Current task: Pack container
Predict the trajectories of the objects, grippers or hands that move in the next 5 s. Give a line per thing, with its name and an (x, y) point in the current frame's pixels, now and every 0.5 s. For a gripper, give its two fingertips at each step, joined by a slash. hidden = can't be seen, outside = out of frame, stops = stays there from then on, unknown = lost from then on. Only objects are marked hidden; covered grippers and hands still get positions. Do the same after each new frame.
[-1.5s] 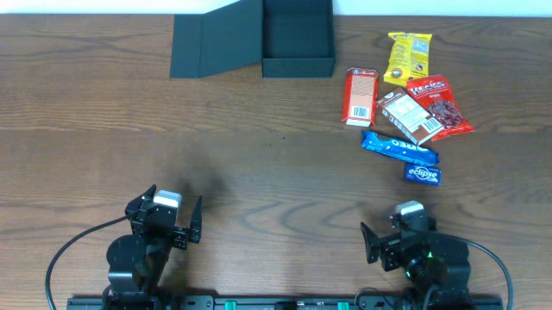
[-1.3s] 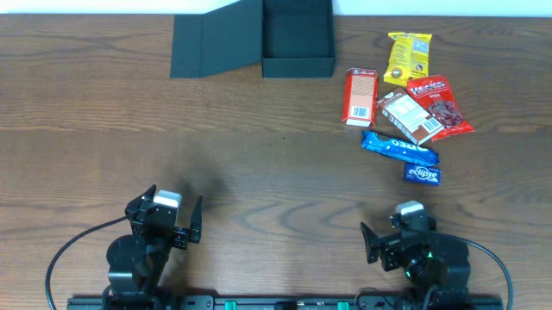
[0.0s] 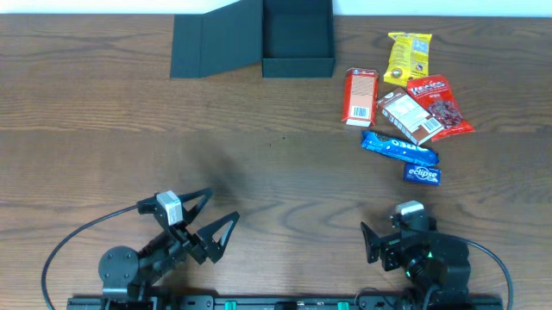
black box with hinged lid: (255, 40) (255, 40) (255, 40) (255, 40) (254, 42) (245, 65) (235, 95) stops
robot's left gripper: (211, 190)/(236, 214) (206, 137)/(237, 151) (256, 46)/(293, 64) (272, 14)/(306, 29) (269, 45)/(303, 50) (253, 90)/(287, 98) (250, 113)/(286, 115) (269, 92)/(297, 84) (259, 100)/(281, 89) (253, 121)/(272, 111) (228, 119)/(249, 111)

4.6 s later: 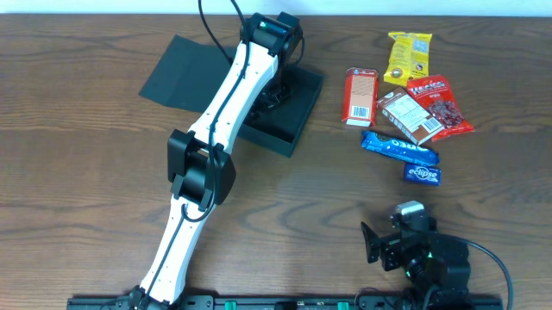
black box with hinged lid: (235, 96) (235, 96) (235, 96) (235, 96) (264, 108) (275, 103) (281, 105) stops
robot's left gripper: (253, 120)/(271, 111) (222, 118)/(244, 109) (235, 132)/(256, 123) (251, 134)/(256, 131) (229, 139)/(230, 139) (233, 126)/(234, 126) (239, 130)/(240, 130) (236, 133)/(252, 132) (231, 113)/(268, 110) (204, 74)/(245, 75) (158, 117)/(207, 114)

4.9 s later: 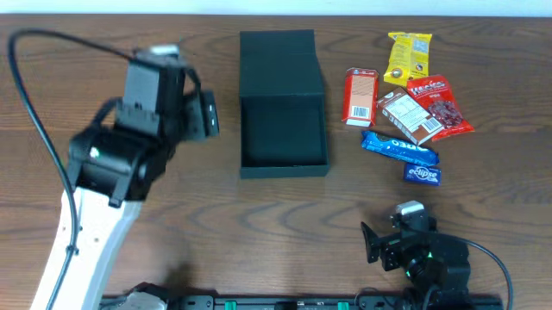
yellow snack bag: (408, 59) (408, 59) (408, 59) (408, 59) (408, 59) (408, 59) (409, 59) (411, 57) (403, 62) (392, 69) (376, 78)
robot's left gripper: (157, 107)/(207, 103) (166, 120)/(216, 119) (169, 118)/(218, 117) (181, 102)/(228, 100) (183, 96)/(230, 95) (184, 97)/(230, 94) (184, 98)/(230, 94) (184, 98)/(229, 94) (184, 99)/(229, 93) (173, 100)/(221, 98) (163, 104)/(212, 105)
robot's right gripper: (363, 224)/(404, 211) (363, 217)/(405, 204) (372, 184)/(387, 181) (419, 85)/(449, 100) (426, 33)/(464, 45) (390, 46)/(427, 51) (395, 57)/(420, 61) (406, 59)/(408, 59) (417, 29)/(417, 29) (376, 17)/(376, 17) (351, 80)/(351, 80)

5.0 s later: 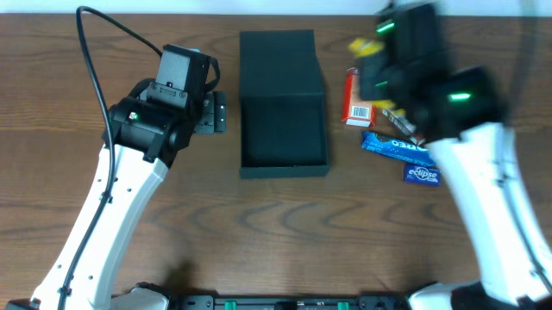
yellow snack bag: (381, 75) (301, 125) hidden (267, 138) stops
red snack bag: hidden (440, 107) (440, 107) (440, 107) (440, 107) hidden (440, 107) (440, 107) (442, 107) (450, 86) (410, 68)
robot's left gripper: (163, 104)/(212, 105) (136, 114)/(186, 106) stops
robot's right gripper: (364, 71)/(364, 71) (277, 128)/(277, 128) (260, 125)/(261, 125) (261, 116)/(263, 115) (259, 146)/(259, 146) (285, 93)/(285, 93) (430, 94)/(474, 96) (432, 100)/(472, 104) (430, 104)/(446, 105) (453, 85)/(453, 85) (387, 45)/(387, 45)

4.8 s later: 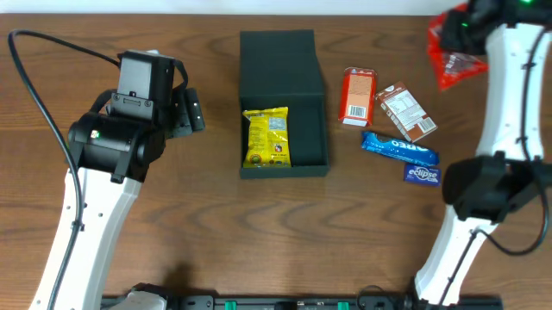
red snack bag: (458, 48) (313, 106) (304, 132) stops
robot's right gripper: (444, 39)/(444, 39) (309, 99)/(309, 99) (301, 128)/(301, 128) (300, 133)/(300, 133) (282, 120)/(309, 127) (296, 124)/(296, 124) (302, 151)/(302, 151) (312, 83)/(313, 83) (414, 72)/(459, 64) (390, 98)/(423, 83) (386, 108)/(415, 90)

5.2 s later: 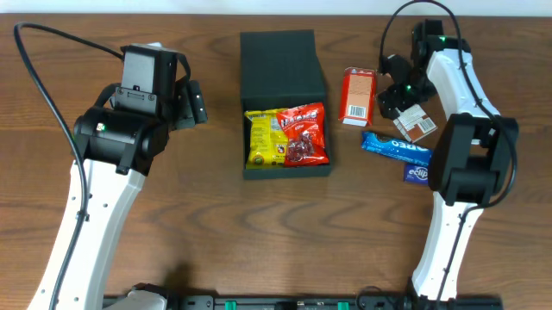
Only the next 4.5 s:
brown carton with white label: (407, 112) (405, 115) (405, 113) (416, 71) (317, 80) (273, 127) (265, 135) (264, 138) stops
robot's right gripper: (384, 115)/(412, 98) (386, 118)/(409, 104) (387, 113)/(408, 101) (397, 64)/(420, 58) (298, 78)/(317, 73) (262, 123)/(280, 123) (244, 130)/(275, 130) (263, 107)/(276, 107) (265, 123)/(265, 123) (258, 140)/(258, 140)

